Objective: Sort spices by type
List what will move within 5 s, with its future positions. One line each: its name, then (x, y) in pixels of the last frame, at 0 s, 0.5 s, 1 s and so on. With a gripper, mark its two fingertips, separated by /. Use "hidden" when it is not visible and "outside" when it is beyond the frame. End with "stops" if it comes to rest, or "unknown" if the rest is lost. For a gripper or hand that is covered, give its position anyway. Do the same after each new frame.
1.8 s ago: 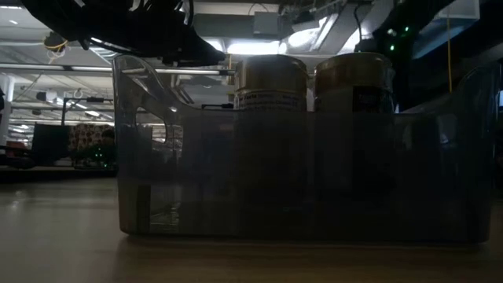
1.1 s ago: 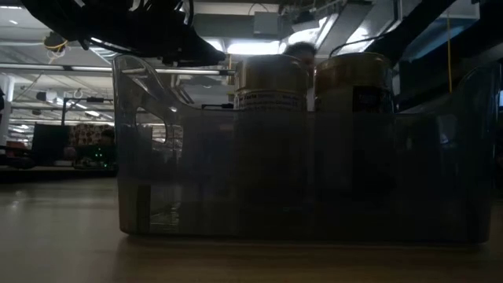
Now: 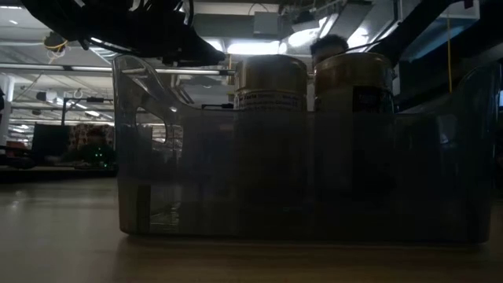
robot's right gripper: (399, 164)/(409, 153) (396, 156)/(405, 146) (396, 152)/(408, 141) (399, 163)/(410, 150) (392, 165)/(402, 153) (383, 158)/(393, 147) (384, 151)/(397, 145) (385, 164)/(400, 160) (387, 164)/(396, 161) (379, 152)/(387, 149) (337, 110)/(343, 110)

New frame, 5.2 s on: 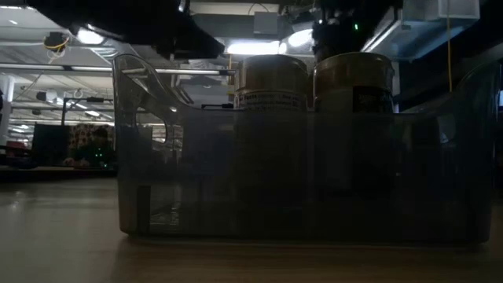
red-lidded spice jar: hidden (288, 38) (239, 19) (187, 54) (168, 122) (167, 158) (165, 163) (161, 147) (155, 120) (149, 93) (105, 16)
robot's left gripper: (218, 54)/(224, 49) (195, 8)/outside (137, 0)/outside (116, 20)/outside (116, 22)/(109, 2) (118, 24)/(112, 4) (129, 26)/(126, 7) (157, 81)/(160, 69) (171, 131)/(176, 131) (168, 149)/(169, 152) (117, 30)/(110, 9)
robot's right gripper: (320, 87)/(325, 89) (291, 33)/(292, 41) (253, 0)/(253, 14) (185, 35)/(190, 46) (172, 113)/(178, 115) (171, 126)/(177, 127) (191, 93)/(194, 99) (286, 49)/(280, 57) (335, 79)/(331, 82) (329, 83)/(327, 86) (328, 83)/(325, 85)

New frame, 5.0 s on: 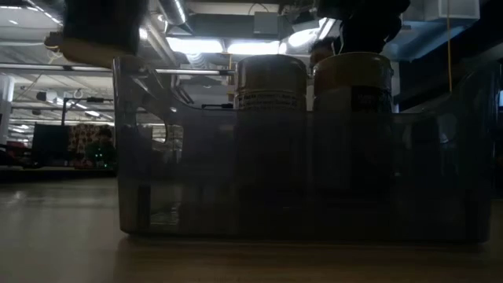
robot's left gripper: (122, 36)/(116, 18) outside outside outside outside (57, 19)/outside (182, 72)/(176, 61) (227, 57)/(227, 49) (235, 42)/(237, 32) (234, 44)/(236, 35) (234, 46)/(235, 37)
robot's right gripper: (328, 83)/(325, 85) (327, 84)/(325, 84) (326, 83)/(323, 83) (323, 82)/(321, 82) (323, 81)/(321, 82) (326, 83)/(323, 83) (387, 77)/(381, 81) (434, 67)/(432, 77) (447, 62)/(438, 79) (483, 83)/(464, 94) (483, 95)/(459, 105)

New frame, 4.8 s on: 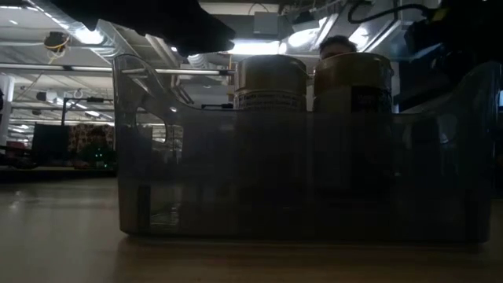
clear gray plastic bin: (307, 161) (307, 161) (307, 161) (307, 161) (307, 161) (307, 161) (307, 161) (307, 161) (317, 162) stops
gold-lidded spice jar with black and white label: hidden hidden hidden hidden (391, 38) (334, 8) (341, 0) (398, 43) (419, 101) (402, 125) (402, 125)
robot's left gripper: (234, 45)/(236, 36) (234, 47)/(235, 38) (234, 45)/(236, 36) (234, 46)/(236, 37) (232, 52)/(233, 44) (227, 54)/(225, 43) (219, 57)/(212, 46) (217, 61)/(209, 51) stops
robot's right gripper: (486, 96)/(463, 105) (492, 103)/(466, 113) outside/(476, 136) (480, 114)/(461, 122) (405, 22)/(389, 49) outside outside outside/(393, 35) (444, 48)/(406, 81) (443, 8)/(395, 69) outside/(403, 13)

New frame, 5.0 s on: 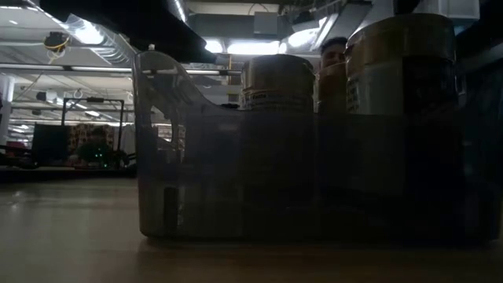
robot's left gripper: (215, 59)/(206, 48) (215, 60)/(206, 50) (215, 59)/(206, 49) (216, 58)/(207, 47) (216, 58)/(207, 47) (216, 58)/(207, 47) (216, 57)/(207, 46) (216, 58)/(207, 47) (216, 59)/(206, 48) (216, 58)/(207, 48) (211, 51)/(199, 38)
robot's right gripper: outside/(403, 13) (468, 10)/(457, 30) (487, 79)/outside outside outside outside outside outside outside (457, 124)/(471, 124) (379, 60)/(385, 72)

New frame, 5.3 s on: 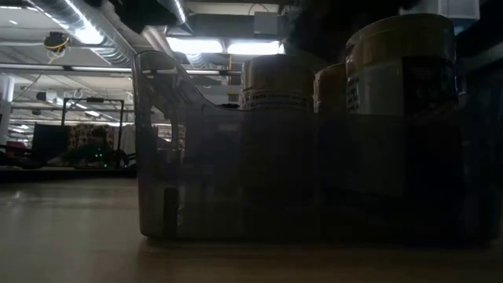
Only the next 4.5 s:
gold-lidded spice jar with black and white label: (402, 125) (402, 125) (402, 125) (402, 125) (404, 125) (406, 124) (411, 123) (417, 123) stops
dark brown spice jar: (316, 43) (251, 12) (167, 20) (149, 128) (153, 145) (161, 160) stops
robot's left gripper: (179, 22)/(160, 1) (115, 10)/outside (95, 24)/outside (100, 25)/outside (103, 30)/(77, 2) (111, 26)/outside (110, 26)/outside (111, 27)/outside (137, 50)/(113, 33) (173, 104)/(155, 97)
robot's right gripper: (323, 26)/(328, 44) outside/(254, 17) (166, 20)/(179, 33) (152, 126)/(166, 126) (160, 146)/(173, 145) (161, 166)/(175, 162) (157, 155)/(173, 154) (160, 112)/(182, 121) (260, 41)/(266, 56) (369, 85)/(368, 82)

